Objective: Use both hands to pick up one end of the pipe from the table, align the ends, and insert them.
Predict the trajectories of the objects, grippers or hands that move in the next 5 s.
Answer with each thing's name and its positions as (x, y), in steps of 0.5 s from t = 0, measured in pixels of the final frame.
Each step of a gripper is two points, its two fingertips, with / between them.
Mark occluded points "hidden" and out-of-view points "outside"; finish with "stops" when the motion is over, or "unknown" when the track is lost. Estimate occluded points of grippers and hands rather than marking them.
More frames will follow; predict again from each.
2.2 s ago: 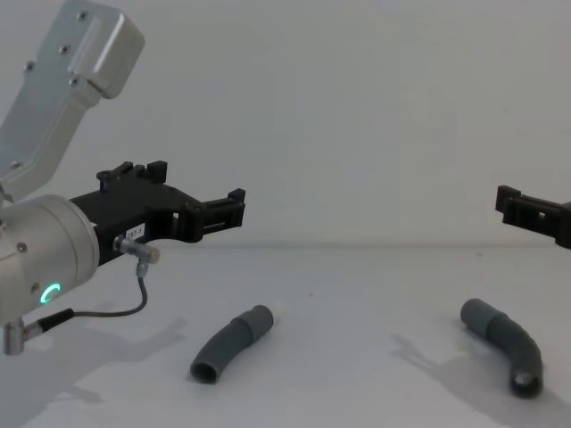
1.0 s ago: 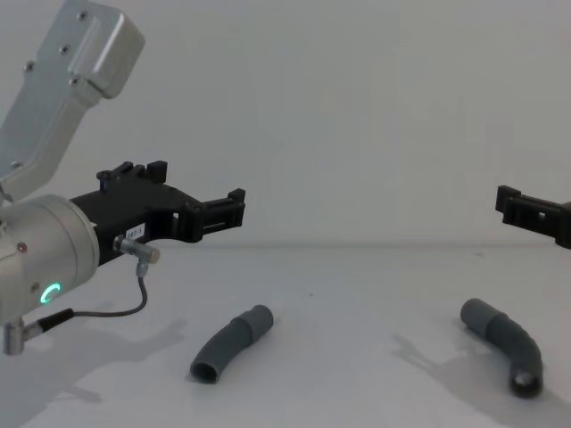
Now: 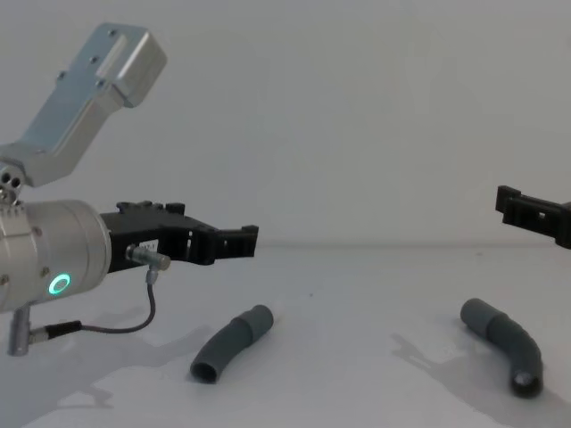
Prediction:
gray corrugated hose with white connector: (236, 340) (236, 340) (236, 340) (236, 340) (236, 340) (236, 340) (236, 340) (226, 334) stops
left gripper: (251, 238)/(176, 214) (258, 263)/(185, 237) (265, 288)/(194, 260) (271, 310)/(201, 281) (269, 320)/(201, 290) (272, 328)/(206, 299) (271, 330)/(210, 303) (257, 327)/(232, 312) (254, 326)/(237, 314) stops
right gripper: (505, 199)/(569, 179) (505, 199)/(569, 179) (505, 199)/(569, 179) (505, 199)/(569, 179) (505, 199)/(569, 179) (505, 199)/(569, 179) (505, 199)/(569, 179) (505, 199)/(569, 179) (497, 207)/(568, 189) (486, 218)/(565, 200) (485, 242)/(566, 225)

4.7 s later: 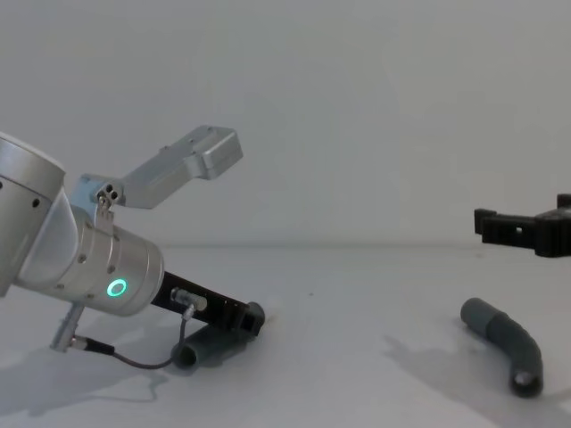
gray corrugated hose with white connector: (224, 333) (224, 333) (224, 333) (224, 333) (224, 333) (224, 333) (224, 333) (224, 333) (224, 333) (225, 329) (232, 292)
gray corrugated hose with gray socket: (509, 342) (509, 342) (509, 342) (509, 342) (509, 342) (509, 342) (508, 342) (507, 342) (504, 343) (502, 338) (503, 303)
left gripper: (254, 326)/(237, 314) (254, 326)/(237, 314) (254, 326)/(237, 314) (254, 326)/(237, 314) (254, 326)/(237, 314) (254, 326)/(237, 314) (254, 326)/(237, 314) (254, 326)/(237, 314) (254, 326)/(237, 314) (255, 323)/(238, 311) (262, 287)/(245, 274)
right gripper: (482, 222)/(564, 205) (488, 256)/(567, 238) (488, 287)/(564, 267) (476, 309)/(549, 287) (460, 321)/(530, 299) (451, 328)/(522, 304) (456, 337)/(522, 314) (468, 342)/(515, 322) (481, 345)/(507, 327) (487, 337)/(504, 321) (488, 303)/(505, 289)

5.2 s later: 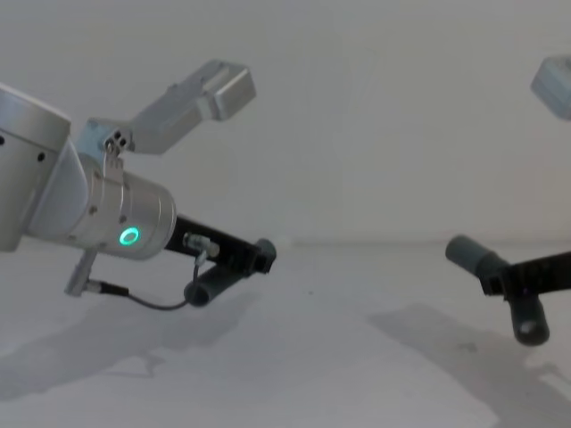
gray corrugated hose with white connector: (236, 269) (242, 269) (248, 269) (250, 270) (252, 271) (265, 279) (278, 287) (289, 294) (292, 295) stops
gray corrugated hose with gray socket: (503, 283) (506, 260) (509, 247) (514, 275) (519, 316) (515, 324) (512, 332) (508, 339) (503, 337) (499, 322) (496, 314)
left gripper: (266, 264)/(249, 251) (275, 266)/(258, 249) (282, 269)/(266, 247) (285, 273)/(270, 247) (287, 278)/(275, 249) (301, 288)/(290, 257) (315, 298)/(306, 265) (326, 307)/(318, 272) (329, 308)/(322, 273) stops
right gripper: (489, 284)/(506, 271) (491, 265)/(509, 248) (494, 257)/(511, 233) (500, 291)/(509, 260) (510, 335)/(510, 298) (507, 343)/(507, 306) (504, 352)/(503, 314) (501, 358)/(499, 320) (495, 355)/(493, 317) (489, 340)/(489, 304) (485, 331)/(485, 296)

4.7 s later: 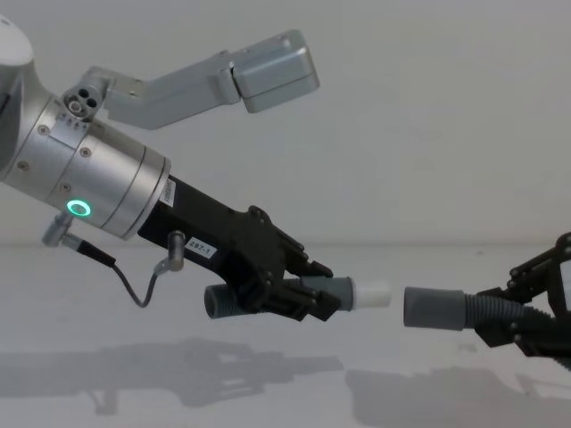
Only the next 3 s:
gray corrugated hose with white connector: (296, 296) (297, 296) (298, 296) (300, 295) (303, 298) (306, 301) (306, 303)
gray corrugated hose with gray socket: (498, 317) (495, 312) (492, 307) (487, 306) (479, 304) (472, 305) (468, 305)
left gripper: (332, 309)/(325, 276) (332, 309)/(325, 276) (333, 308)/(326, 275) (336, 308)/(328, 275) (339, 311)/(331, 277) (342, 315)/(335, 281) (343, 317)/(336, 282)
right gripper: (487, 334)/(487, 299) (483, 329)/(484, 295) (479, 324)/(480, 291) (473, 322)/(474, 288) (463, 319)/(464, 286) (454, 317)/(456, 285) (450, 317)/(452, 285)

